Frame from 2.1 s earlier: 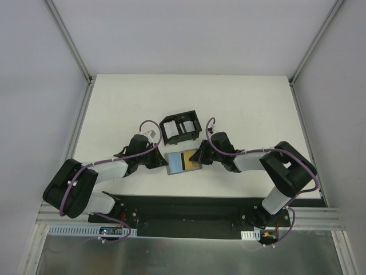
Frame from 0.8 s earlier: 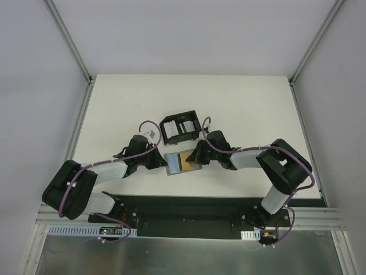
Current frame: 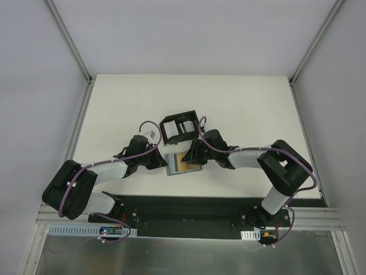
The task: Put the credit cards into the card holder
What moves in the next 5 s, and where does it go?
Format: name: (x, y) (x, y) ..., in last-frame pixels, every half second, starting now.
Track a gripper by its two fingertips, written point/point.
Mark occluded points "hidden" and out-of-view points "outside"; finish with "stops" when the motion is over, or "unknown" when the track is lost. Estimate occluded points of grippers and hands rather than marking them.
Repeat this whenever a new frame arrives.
robot's right gripper: (182, 160)/(186, 161) (179, 161)/(182, 161) (175, 161)/(179, 161) (176, 161)/(183, 159) (173, 167)/(182, 163) (173, 168)/(182, 164) (177, 166)/(185, 163) (181, 161)/(188, 159) (186, 157)/(193, 155) (187, 157)/(188, 157) (182, 157)/(182, 157)

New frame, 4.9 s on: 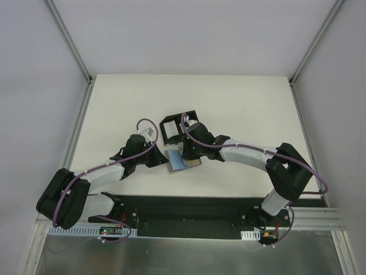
robot's right gripper: (183, 157)/(183, 157) (177, 158)/(181, 157) (184, 159)/(185, 158) (176, 160)/(178, 160) (174, 161)/(181, 159) (173, 164)/(181, 160) (172, 166)/(180, 162) (174, 166)/(182, 162) (177, 162)/(182, 160) (181, 160)/(187, 159) (183, 157)/(192, 155)

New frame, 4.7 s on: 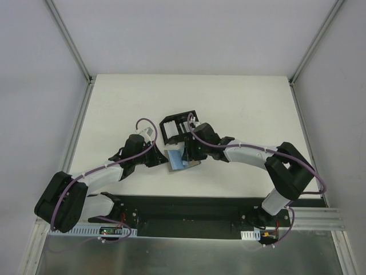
robot's right gripper: (182, 159)/(190, 158) (180, 157)/(190, 153) (182, 162)/(196, 155) (174, 165)/(188, 157) (175, 157)/(184, 155) (185, 158)/(189, 158) (181, 145)/(189, 143) (173, 123)/(185, 122) (169, 128)/(180, 128) (170, 129)/(177, 130) (172, 128)/(175, 129)

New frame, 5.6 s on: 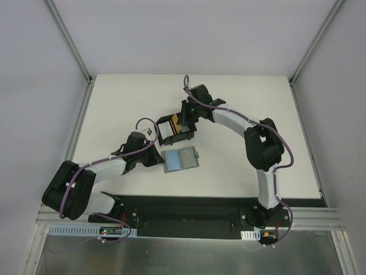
gold card with black stripe: (177, 123) (185, 120) (185, 153) (185, 155) (185, 158) stops
robot's right gripper: (178, 123)/(178, 123) (186, 121)/(186, 121) (186, 152)/(186, 152) (185, 155)/(185, 155) (186, 160)/(186, 160) (185, 159)/(185, 159) (187, 158)/(187, 158) (186, 158)/(186, 158) (186, 159)/(186, 159) (188, 160)/(188, 160) (185, 160)/(185, 160)

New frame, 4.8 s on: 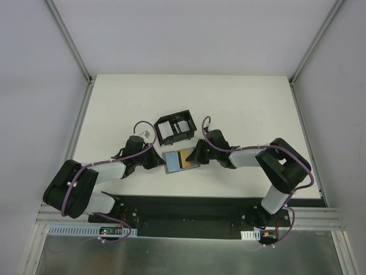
gold card with black stripe: (186, 159) (187, 160) (186, 160) (183, 161) (180, 162) (180, 162) (177, 161) (175, 161) stops
robot's right gripper: (187, 160)/(187, 160) (188, 162)/(188, 162) (190, 163)/(190, 163) (185, 163)/(185, 163) (180, 164)/(181, 164) (182, 162)/(186, 163) (177, 161)/(180, 162) (178, 161)/(183, 160) (178, 159)/(185, 157) (168, 165)/(176, 161) (166, 167)/(174, 163)

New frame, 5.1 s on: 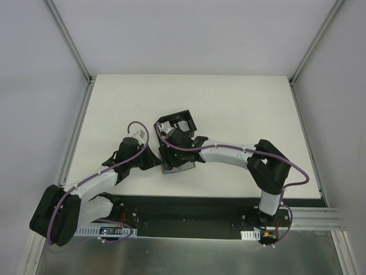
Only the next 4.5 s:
gold card with black stripe: (173, 161) hidden hidden (181, 158) stops
robot's right gripper: (165, 168)/(174, 164) (169, 169)/(176, 165) (174, 162)/(179, 159) (187, 162)/(192, 160) (182, 140)/(190, 138) (168, 127)/(177, 126) (164, 127)/(174, 127) (164, 130)/(172, 129) (166, 129)/(170, 129) (171, 125)/(172, 125)

